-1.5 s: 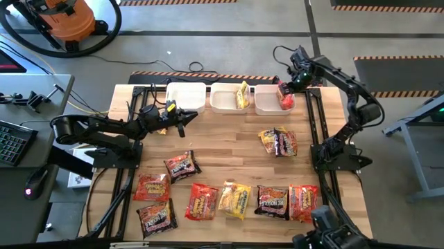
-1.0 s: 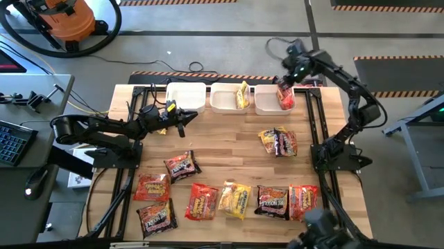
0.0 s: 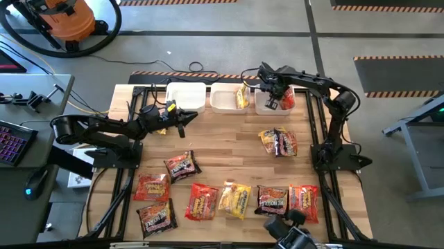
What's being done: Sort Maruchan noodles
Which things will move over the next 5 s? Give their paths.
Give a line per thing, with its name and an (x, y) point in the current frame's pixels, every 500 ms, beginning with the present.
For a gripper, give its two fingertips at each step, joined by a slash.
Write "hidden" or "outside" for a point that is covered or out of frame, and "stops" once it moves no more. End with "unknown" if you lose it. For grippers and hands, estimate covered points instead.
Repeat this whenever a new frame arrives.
black noodle packet: (157, 218) (157, 218) (157, 218) (157, 218) (157, 218) (157, 218) (157, 218) (157, 218) (157, 218) (157, 216) (160, 210)
robot's left gripper: (198, 113)/(198, 114) (198, 113)/(198, 114) (198, 113)/(198, 114) (198, 113)/(198, 114) (198, 114)/(198, 115) (202, 126)/(202, 127) (197, 155)/(197, 156) (181, 193)/(181, 199) (177, 221)/(178, 231) (173, 217)/(173, 228) (172, 217)/(172, 221)
robot's right gripper: (275, 97)/(275, 97) (274, 101)/(274, 101) (277, 99)/(277, 99) (277, 98)/(277, 98) (269, 96)/(269, 96) (254, 110)/(254, 110) (254, 115)/(254, 115) stops

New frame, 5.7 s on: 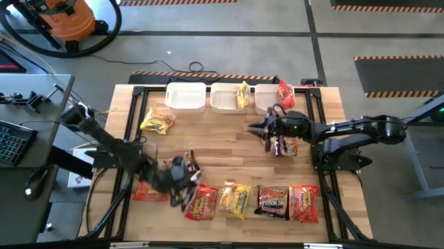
black noodle packet: (188, 192) (202, 174) (203, 168) (202, 164) (204, 158) (212, 129) (213, 118) (213, 119) (214, 120) (215, 120) (227, 146)
robot's left gripper: (196, 184)/(196, 184) (205, 169)/(205, 169) (207, 159)/(207, 159) (208, 153)/(208, 153) (209, 150)/(208, 150) (198, 145)/(197, 147) (203, 119)/(203, 127) (210, 113)/(211, 124) (207, 116)/(209, 128) (206, 117)/(208, 124) (207, 122)/(207, 122)
robot's right gripper: (247, 132)/(247, 128) (228, 153)/(222, 143) (216, 158)/(208, 150) (212, 164)/(205, 156) (208, 157)/(206, 154) (220, 126)/(219, 124) (217, 120)/(217, 117) (217, 120)/(217, 117) (216, 120)/(216, 117) (215, 121)/(215, 118) (219, 124)/(219, 119)

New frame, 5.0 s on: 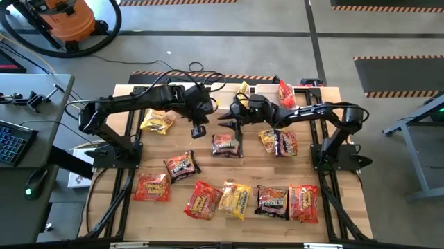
black noodle packet: (227, 146) (227, 146) (227, 146) (227, 143) (227, 139) (229, 134) (227, 125) (225, 118) stops
robot's left gripper: (207, 122)/(207, 122) (207, 150)/(206, 155) (214, 150)/(215, 158) (218, 148)/(218, 149) (221, 139)/(221, 139) (223, 129)/(223, 129) (223, 119)/(223, 119) (220, 109)/(220, 109) (219, 104)/(219, 104) (219, 105)/(219, 106) (199, 114)/(199, 116)
robot's right gripper: (219, 124)/(219, 119) (230, 132)/(229, 125) (231, 136)/(232, 126) (244, 146)/(244, 136) (245, 142)/(246, 132) (244, 139)/(242, 129) (232, 133)/(229, 123) (234, 126)/(232, 115) (230, 121)/(227, 109) (229, 116)/(228, 112) (231, 117)/(231, 115)

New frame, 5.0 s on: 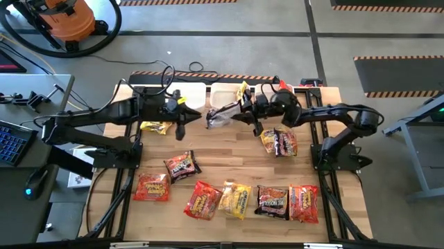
black noodle packet: (223, 116) (220, 123) (220, 125) (220, 124) (205, 105) (178, 89) (174, 91) (173, 94) (171, 95) (169, 97) (167, 98)
robot's left gripper: (200, 114)/(201, 116) (205, 119)/(206, 125) (215, 121)/(216, 131) (220, 123)/(219, 131) (208, 113)/(209, 113) (178, 91)/(179, 91) (177, 88)/(178, 88) (177, 91)/(178, 91) (173, 95)/(174, 95) (169, 97)/(170, 97) (171, 103)/(171, 103)
robot's right gripper: (231, 116)/(231, 115) (224, 124)/(224, 123) (224, 125)/(223, 123) (223, 125)/(223, 123) (228, 121)/(228, 115) (236, 122)/(236, 122) (236, 125)/(236, 125) stops

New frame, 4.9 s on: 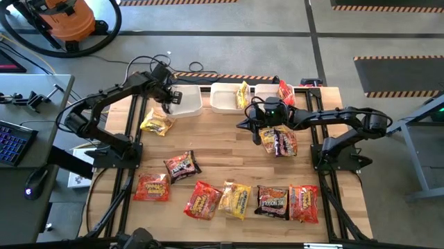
black noodle packet: (167, 98) (165, 100) (169, 97) (181, 95) (192, 94) (201, 95) (207, 95) stops
white plastic bin: (182, 101) (179, 101) (177, 99) (183, 98) (190, 98) (192, 98) stops
robot's left gripper: (170, 101)/(171, 101) (168, 104)/(168, 104) (171, 99)/(171, 99) (187, 94)/(188, 94) (199, 95)/(199, 96) (205, 95)/(207, 96) (210, 95)/(213, 95) (208, 95)/(209, 95) (211, 89)/(213, 90) (207, 92)/(208, 92) (210, 88)/(212, 90)

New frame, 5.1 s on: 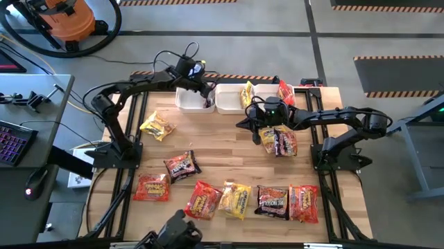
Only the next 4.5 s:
robot's left gripper: (210, 88)/(213, 89) (204, 85)/(205, 87) (204, 117)/(204, 118) (203, 111)/(203, 112) (201, 118)/(202, 118) (204, 123)/(204, 123) (206, 125)/(206, 125) (207, 130)/(207, 130) (209, 136)/(209, 138) (210, 140)/(210, 140)
robot's right gripper: (236, 125)/(236, 125) (236, 126)/(236, 126) (236, 126)/(236, 126) (236, 125)/(236, 125) (236, 123)/(236, 123) (232, 132)/(232, 129) (223, 141)/(223, 137) (221, 143)/(221, 142) (222, 146)/(222, 146) (227, 143)/(227, 142)

